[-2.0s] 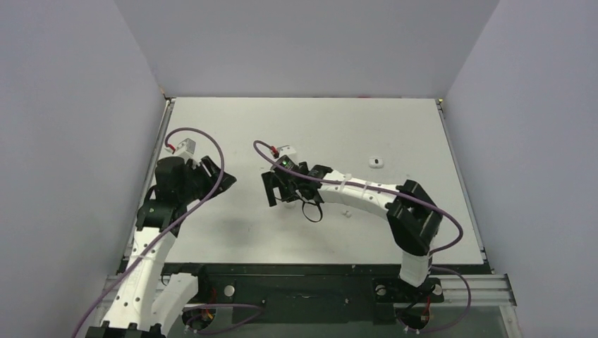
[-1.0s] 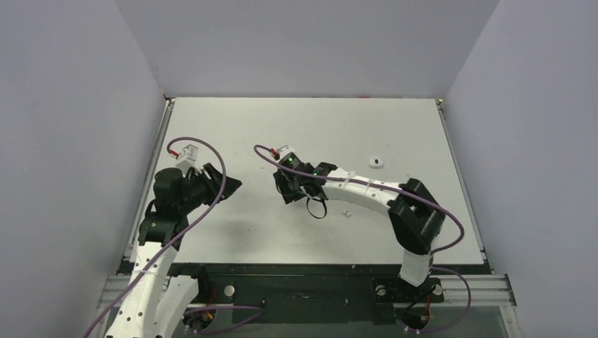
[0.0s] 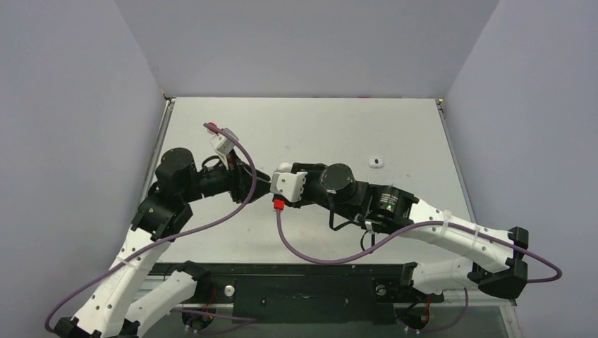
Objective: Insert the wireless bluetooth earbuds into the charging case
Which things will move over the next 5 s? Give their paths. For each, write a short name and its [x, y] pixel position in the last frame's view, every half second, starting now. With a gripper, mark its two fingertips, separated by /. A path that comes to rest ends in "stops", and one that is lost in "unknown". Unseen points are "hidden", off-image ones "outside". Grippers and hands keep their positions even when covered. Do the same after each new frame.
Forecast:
white charging case: [283, 171] [278, 173] [276, 175] [276, 175] [274, 184] [274, 190] stops
robot's left gripper: [270, 178]/[275, 184] [277, 178]/[282, 184] [280, 176]/[283, 181] [280, 177]/[282, 180] [273, 181]/[275, 187] [273, 190]/[274, 197] stops
robot's right gripper: [290, 180]/[293, 169] [283, 182]/[286, 171] [283, 184]/[285, 172] [282, 184]/[284, 173] [292, 201]/[301, 162] [279, 205]/[284, 170] [277, 207]/[278, 188] [279, 200]/[279, 193] [281, 191]/[283, 181] [279, 186]/[282, 178] [277, 186]/[280, 177]

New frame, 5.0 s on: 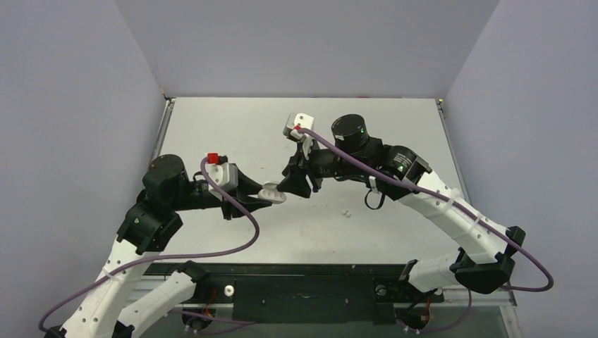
white charging case: [272, 193] [271, 193] [271, 193] [278, 183] [282, 183] [281, 187] [280, 191] [277, 193] [265, 193] [258, 184] [257, 188]
robot's left gripper: [271, 194]/[272, 201] [271, 194]/[272, 200] [271, 195]/[272, 201] [267, 191]/[269, 203] [266, 167]/[270, 177] [275, 171]/[280, 182] [278, 174]/[279, 178] [276, 180]/[276, 180] [262, 182]/[263, 182] [254, 175]/[254, 176] [251, 181]/[252, 181]
robot's right gripper: [277, 187]/[281, 177] [277, 189]/[279, 184] [278, 188]/[278, 187] [283, 178]/[284, 178] [288, 177]/[288, 177] [289, 180]/[289, 180] [284, 182]/[284, 182] [282, 184]/[282, 183] [277, 186]/[285, 163] [278, 196]/[287, 168] [317, 157]/[338, 151]

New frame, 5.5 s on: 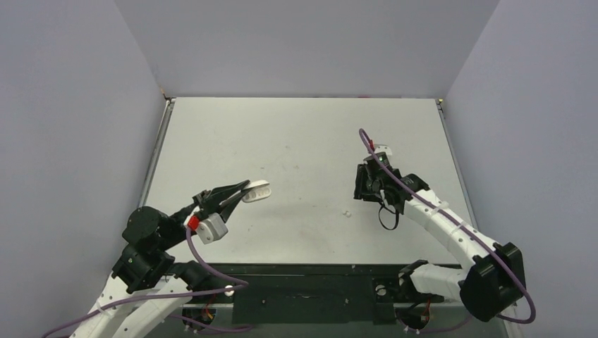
white earbud: [347, 213] [347, 213] [347, 213] [347, 213] [347, 213] [347, 213] [345, 214] [343, 216] [330, 199] [292, 178] hidden
robot's left gripper: [251, 184]/[251, 184] [248, 185]/[249, 186] [248, 185]/[249, 185] [249, 185]/[249, 185] [249, 185]/[249, 185] [249, 185]/[249, 185] [250, 184]/[250, 185] [250, 184]/[250, 185] [250, 184]/[251, 185] [248, 180]/[249, 180] [246, 170]/[247, 170]
robot's right gripper: [356, 193]/[364, 194] [348, 204]/[355, 206] [345, 209]/[351, 210] [344, 212]/[349, 213] [345, 213]/[349, 214] [346, 210]/[350, 211] [344, 213]/[347, 213] [344, 215]/[344, 215] [342, 214]/[343, 214] [297, 165]/[298, 165] [247, 181]/[248, 180]

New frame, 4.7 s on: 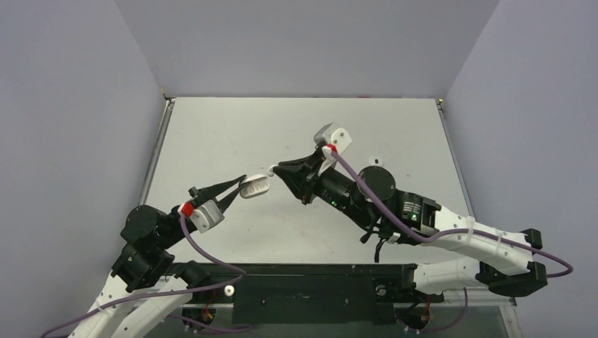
white charging case: [254, 186] [253, 182] [252, 178] [250, 174] stops
robot's left gripper: [248, 178]/[248, 178] [246, 169]/[246, 170] [245, 166]/[245, 167] [245, 165]/[245, 165] stops
robot's right gripper: [274, 168]/[275, 168] [246, 175]/[247, 174] [248, 174]/[248, 173] [246, 174]/[246, 174] [243, 172]/[244, 171] [246, 176]/[251, 171] [251, 179]/[259, 169] [354, 129]/[366, 129] [414, 185]/[419, 188] [398, 185]/[404, 188] [392, 183]/[397, 185]

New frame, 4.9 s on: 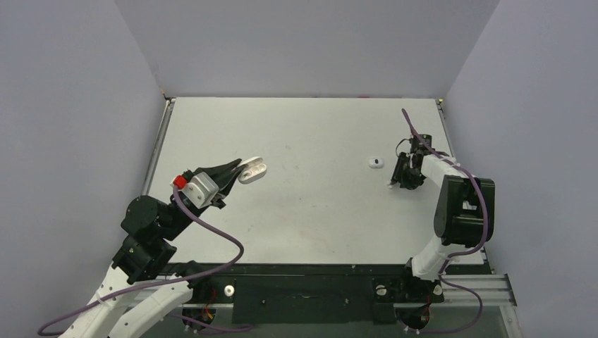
white charging case: [252, 170] [251, 170] [250, 170] [250, 170] [250, 170] [249, 170] [257, 182] [266, 197] [270, 204] stops
white earbud: [390, 185] [388, 185] [384, 185] [377, 185] [369, 187] [365, 190] [337, 196] [304, 201] hidden hidden hidden
robot's left gripper: [243, 161]/[244, 162] [242, 161]/[243, 161] [241, 161]/[242, 161] [241, 161]/[242, 161] [241, 161]/[241, 161] [239, 161]/[240, 161] [245, 168]/[246, 169] [263, 188]/[263, 188] [270, 194]/[270, 195] stops
robot's right gripper: [392, 183]/[397, 185] [390, 183]/[391, 183] [385, 182]/[386, 183] [377, 183]/[378, 183] [369, 186]/[371, 186] [364, 188]/[365, 188] [348, 168]/[349, 168] [300, 200]/[300, 199] [282, 216]/[282, 215] stops

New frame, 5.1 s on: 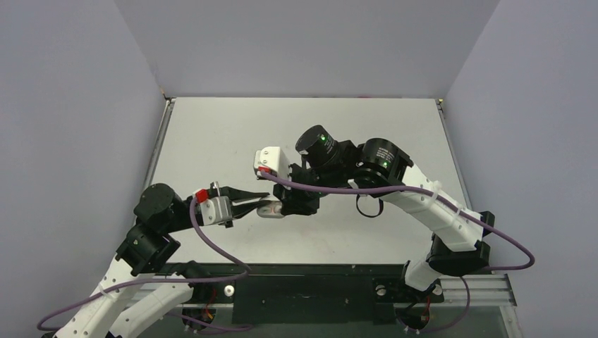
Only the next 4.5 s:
white charging case: [271, 207] [270, 205] [270, 204] [267, 198] [262, 189] [262, 186] [263, 184] [268, 181] [274, 181] [273, 186]
white earbud: [265, 211] [264, 208] [263, 206] [261, 202] [256, 193] [255, 190] [256, 189] [261, 185] [267, 185] [267, 190]
white earbud: hidden hidden [277, 205] [274, 200] [269, 191] [268, 188] [269, 186] [275, 183] [280, 183] [280, 188]
robot's left gripper: [270, 197]/[270, 198] [269, 193]/[269, 194] [267, 192]/[267, 192] [259, 184]/[260, 185] [255, 178]/[255, 179] [255, 176]/[255, 176] [254, 174]/[254, 174] [251, 168]/[256, 177] [242, 160]/[249, 169] [261, 159]/[265, 167]
robot's right gripper: [282, 213]/[282, 211] [281, 210]/[281, 205] [288, 211]/[290, 197] [296, 200]/[311, 176] [267, 199]/[277, 173] [256, 199]/[261, 182] [257, 197]/[259, 190] [260, 196]/[261, 190] [272, 191]/[274, 185] [267, 201]/[268, 194]

